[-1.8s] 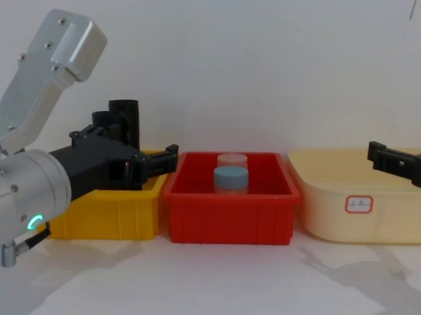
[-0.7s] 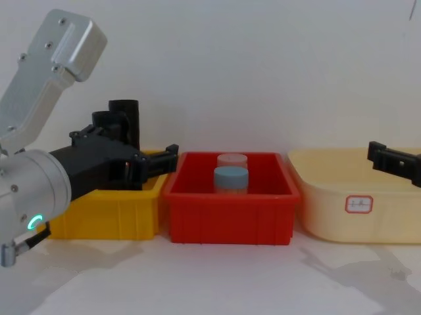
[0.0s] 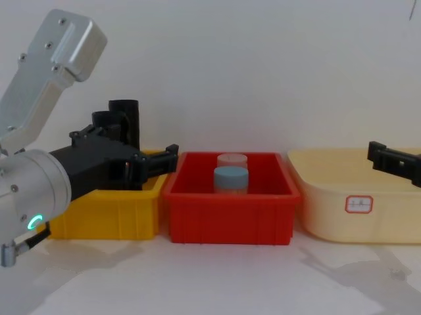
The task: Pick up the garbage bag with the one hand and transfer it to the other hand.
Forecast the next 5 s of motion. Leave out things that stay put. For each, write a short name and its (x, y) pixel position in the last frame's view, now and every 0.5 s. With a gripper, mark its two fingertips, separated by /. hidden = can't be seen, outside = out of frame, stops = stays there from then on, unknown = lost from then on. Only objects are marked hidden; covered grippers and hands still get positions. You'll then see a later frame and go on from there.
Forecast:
robot's left gripper: (120, 127)/(174, 150) (117, 127)/(172, 149) (75, 132)/(132, 150) (56, 141)/(112, 155) (71, 137)/(125, 150) (89, 130)/(141, 141) (92, 124)/(144, 134) (88, 121)/(140, 130) (88, 120)/(139, 130) (90, 117)/(141, 127) (98, 119)/(138, 127)

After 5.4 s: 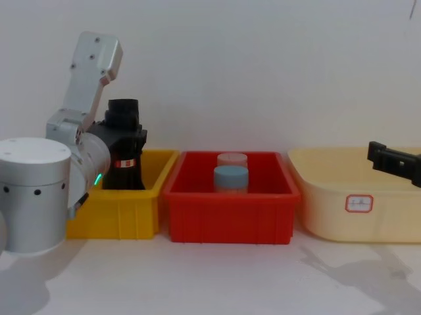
black garbage bag roll with label: (120, 169) (131, 129) (153, 80) (194, 72) (230, 92) (266, 113) (288, 126) stops
robot's left gripper: (111, 122)/(138, 128) (120, 80)/(144, 85) (142, 25)/(167, 29) (190, 10)/(214, 12) (253, 37)/(278, 38) (280, 66)/(304, 67) (281, 71)/(305, 71) stops
robot's right gripper: (370, 150)/outside (370, 150)/outside (370, 150)/outside (370, 150)/outside (370, 150)/outside (370, 150)/outside (367, 150)/outside (338, 152)/(392, 139) (304, 160)/(354, 143) (287, 161)/(336, 144) (269, 164)/(316, 145)

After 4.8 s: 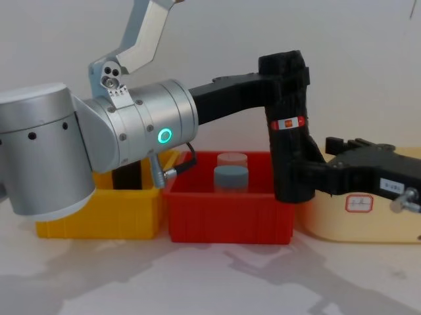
black garbage bag roll with label: (289, 127) (289, 127) (289, 127) (289, 125) (302, 116) (346, 109) (370, 135) (394, 161) (401, 171) stops
robot's left gripper: (281, 72)/(305, 73) (281, 72)/(305, 73) (281, 72)/(305, 73) (281, 72)/(306, 73) (270, 72)/(318, 73) (268, 72)/(321, 73) (267, 72)/(320, 73) (267, 72)/(320, 73) (266, 73)/(320, 74) (230, 65)/(282, 66) (149, 67)/(201, 69)
robot's right gripper: (276, 162)/(324, 144) (260, 166)/(307, 147) (260, 158)/(298, 144) (264, 153)/(289, 146) (274, 143)/(299, 137) (330, 125)/(354, 121) (378, 116)/(402, 114) (386, 111)/outside (376, 65)/outside (340, 39)/(386, 29) (285, 62)/(328, 53)

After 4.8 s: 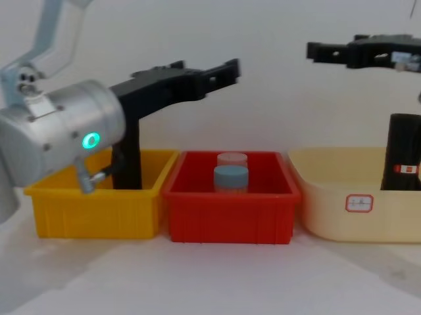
toothpick jar with blue lid: (231, 198) (231, 198) (231, 198) (231, 198) (233, 197) (236, 197) (237, 198) (237, 198) (237, 197) (236, 197) (239, 170)
robot's left gripper: (184, 64)/(236, 65) (99, 75)/(153, 78) (52, 84)/(108, 86) (38, 85)/(95, 89) (34, 86)/(91, 89) stops
robot's right gripper: (306, 51)/(350, 42) (255, 86)/(297, 77) (225, 131)/(263, 120) (208, 165)/(245, 151) (205, 177)/(240, 161) (208, 174)/(243, 157) (208, 164)/(244, 148) (206, 168)/(241, 152) (208, 178)/(243, 163) (214, 177)/(242, 166) (219, 152)/(242, 143)

